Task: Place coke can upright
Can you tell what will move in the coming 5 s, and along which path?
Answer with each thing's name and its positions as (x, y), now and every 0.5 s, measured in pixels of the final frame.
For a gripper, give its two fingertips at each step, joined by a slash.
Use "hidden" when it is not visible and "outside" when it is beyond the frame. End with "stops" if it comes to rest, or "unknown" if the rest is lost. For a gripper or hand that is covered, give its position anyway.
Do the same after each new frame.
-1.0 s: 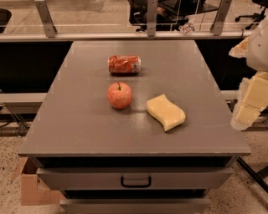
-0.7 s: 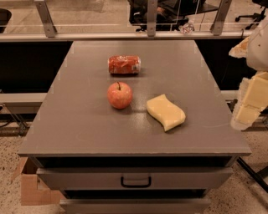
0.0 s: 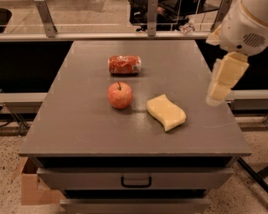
red coke can: (124, 65) (124, 65) (124, 65) (124, 65) (124, 65) (124, 65) (124, 65) (124, 65) (124, 64) (131, 56) (146, 38)
robot gripper: (212, 102)/(208, 41) (194, 88)/(192, 34) (176, 77)/(176, 29) (159, 73)/(159, 28) (146, 71)/(147, 28) (136, 73)/(138, 33) (126, 76)/(129, 41) (121, 78)/(124, 46) (120, 78)/(122, 56) (126, 66)/(128, 49) (140, 48)/(144, 33)

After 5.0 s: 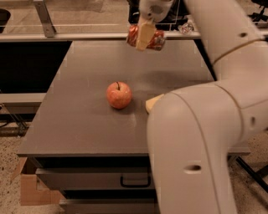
red coke can: (146, 38) (163, 33) (167, 37) (159, 38) (154, 41) (151, 46) (149, 53) (150, 57) (152, 63) (153, 63) (157, 62)
robot gripper: (140, 48)/(144, 33) (154, 44)/(158, 28) (156, 45)/(159, 30) (148, 46)/(152, 32) (142, 47)/(146, 34) (140, 50)/(144, 39) (140, 56)/(143, 45) (141, 60)/(144, 50) (143, 66)/(147, 55) (144, 65)/(148, 55) (149, 66)/(153, 55)

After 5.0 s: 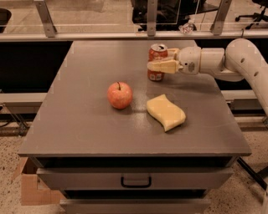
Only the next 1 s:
robot gripper: (149, 66)/(153, 55) (162, 77)/(173, 50) (180, 84)/(196, 53)

